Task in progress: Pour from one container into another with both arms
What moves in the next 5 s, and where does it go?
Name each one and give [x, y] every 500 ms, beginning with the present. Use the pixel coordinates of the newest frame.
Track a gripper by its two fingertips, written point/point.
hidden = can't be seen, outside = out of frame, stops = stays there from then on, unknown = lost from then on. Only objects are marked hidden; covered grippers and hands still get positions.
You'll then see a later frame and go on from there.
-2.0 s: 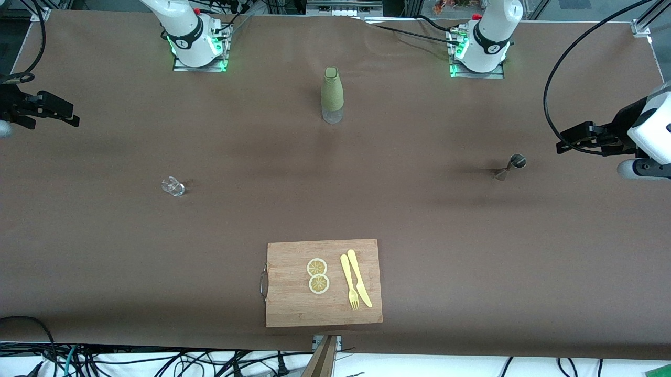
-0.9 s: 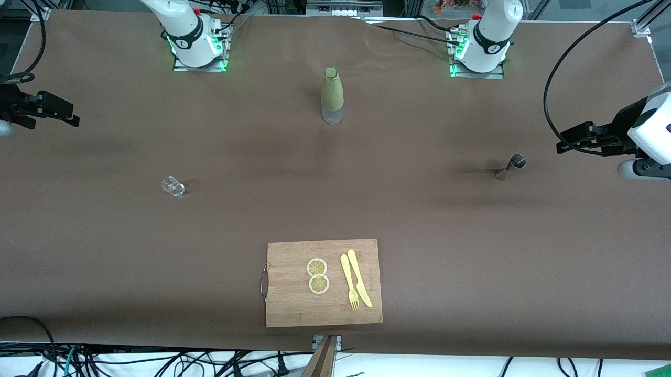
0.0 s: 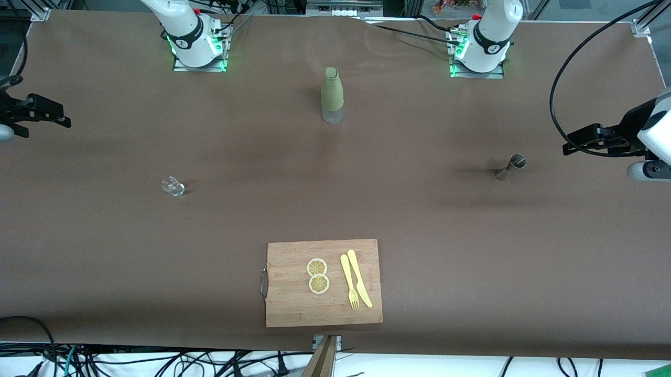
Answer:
robot's left gripper: [565, 150]/[606, 151] [578, 152]/[619, 151] [634, 146]/outside [635, 141]/[657, 163] [598, 143]/[603, 171] [555, 155]/[560, 182] [527, 160]/[533, 186] [511, 162]/[515, 188] [504, 159]/[506, 186] [505, 155]/[505, 180] [504, 157]/[504, 177]
robot's right gripper: [28, 133]/[67, 124] [45, 153]/[69, 129] [81, 175]/[90, 146] [116, 198]/[124, 170] [148, 208]/[155, 181] [165, 200]/[169, 174] [174, 199]/[177, 174] [178, 199]/[180, 175] [184, 198]/[186, 181] [186, 192]/[186, 188] [194, 197]/[194, 193]

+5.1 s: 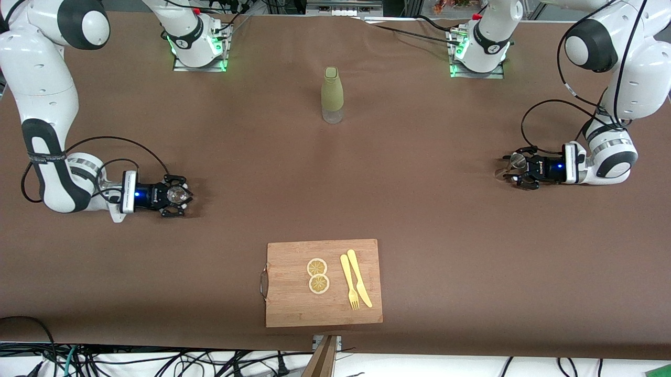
small clear glass: [180, 196] [193, 203] [203, 212] [218, 218] [254, 221] [283, 217] [294, 200] [302, 189] [306, 183] stops
metal jigger: [511, 167] [509, 166] [505, 168] [492, 176] [457, 190] [421, 200] [381, 202] [351, 198] [331, 192] [325, 191] [324, 191]
robot's left gripper: [504, 158]/[504, 176] [504, 161]/[505, 172] [501, 163]/[501, 169] [493, 172]/[493, 178] [463, 190]/[463, 196] [416, 202]/[417, 208] [373, 204]/[374, 210] [345, 196]/[346, 202] [328, 190]/[329, 196] [324, 190]/[325, 197] [322, 189]/[323, 195]
robot's right gripper: [197, 199]/[197, 195] [214, 206]/[214, 202] [218, 214]/[218, 209] [234, 222]/[234, 217] [268, 227]/[268, 222] [304, 227]/[305, 222] [313, 212]/[314, 207] [311, 192]/[312, 188] stops

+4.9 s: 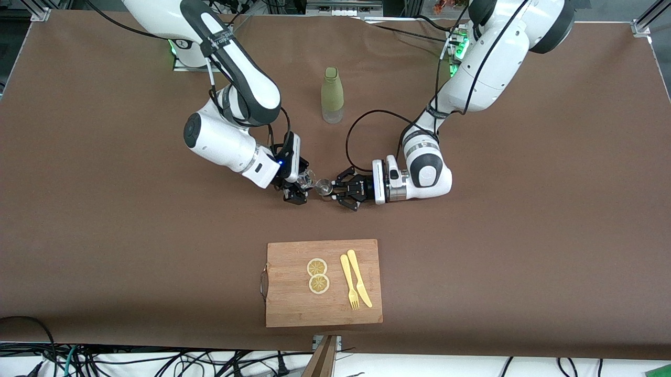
small clear glass: [306, 181] [302, 185] [306, 186] [309, 187] [312, 187] [312, 187] [313, 187] [309, 187] [286, 186] [258, 188] [233, 194]
metal jigger: [324, 191] [324, 191] [323, 191] [323, 191] [323, 191] [323, 191] [323, 191] [323, 191] [328, 191] [343, 189] [383, 181]
robot's left gripper: [323, 189]/[323, 196] [322, 189]/[323, 195] [321, 189]/[322, 195] [321, 189]/[321, 195] [320, 189]/[321, 195] [320, 190]/[321, 196] [320, 190]/[321, 196] [320, 190]/[321, 196] [321, 191]/[322, 197] [339, 188]/[339, 195] [378, 181]/[377, 186]
robot's right gripper: [313, 192]/[313, 188] [309, 197]/[309, 193] [312, 198]/[312, 195] [311, 201]/[311, 197] [313, 202]/[312, 198] [312, 203]/[312, 200] [313, 203]/[313, 199] [311, 203]/[311, 200] [295, 193]/[295, 189] [271, 195]/[272, 190] [241, 201]/[241, 197]

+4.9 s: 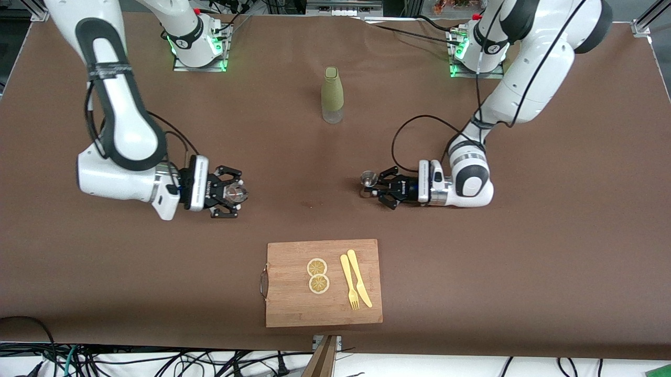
small clear glass: [237, 194] [222, 194] [211, 193] [215, 190] stops
metal jigger: [367, 184] [423, 173] [475, 164] [501, 165] [502, 171] stops
robot's left gripper: [365, 184]/[365, 190] [422, 173]/[422, 179] [474, 162]/[473, 168] [499, 165]/[499, 170] [498, 171]/[498, 177] [499, 170]/[499, 179] [519, 170]/[519, 195] [554, 173]/[553, 200] [556, 179]/[564, 202] [535, 174]/[556, 190] [562, 162]/[593, 182]
robot's right gripper: [250, 200]/[250, 195] [233, 199]/[233, 195] [226, 196]/[226, 192] [231, 194]/[231, 189] [227, 200]/[227, 182] [205, 205]/[205, 178] [167, 192]/[165, 163] [125, 170]/[128, 141] [77, 135]/[102, 112] [51, 113]/[92, 106] [36, 117]/[78, 117]

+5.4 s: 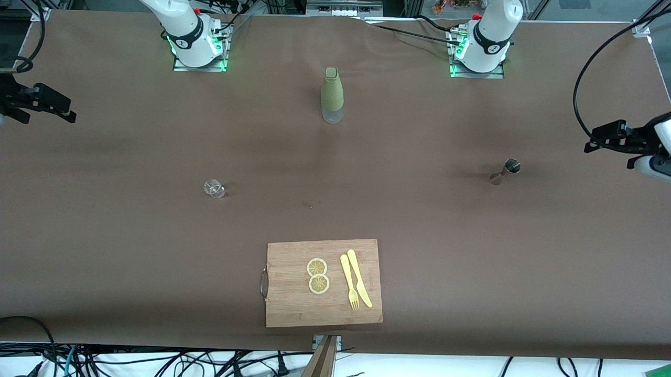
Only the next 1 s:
robot's left gripper: [586, 148]/[626, 162] [565, 128]/[607, 133] [558, 131]/[599, 132]

